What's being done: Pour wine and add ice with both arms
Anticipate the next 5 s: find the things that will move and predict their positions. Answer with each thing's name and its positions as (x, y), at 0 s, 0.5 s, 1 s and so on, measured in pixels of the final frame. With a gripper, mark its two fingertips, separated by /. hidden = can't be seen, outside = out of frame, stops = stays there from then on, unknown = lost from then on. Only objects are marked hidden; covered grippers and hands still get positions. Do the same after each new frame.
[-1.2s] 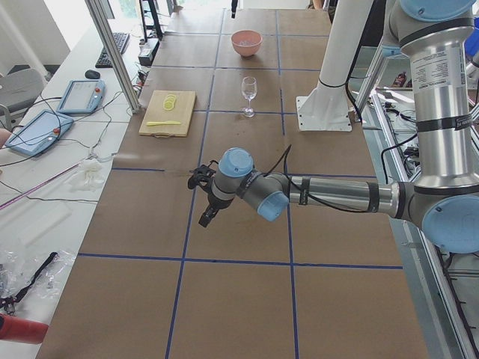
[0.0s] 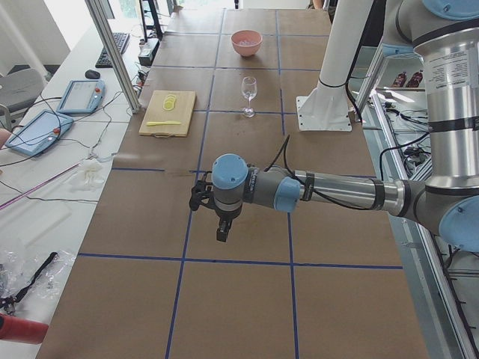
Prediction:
robot's left gripper: (224, 236)/(232, 212) (221, 243)/(230, 218) (220, 252)/(229, 227) (224, 260)/(230, 233) (221, 267)/(226, 240) (216, 263)/(223, 236) stops

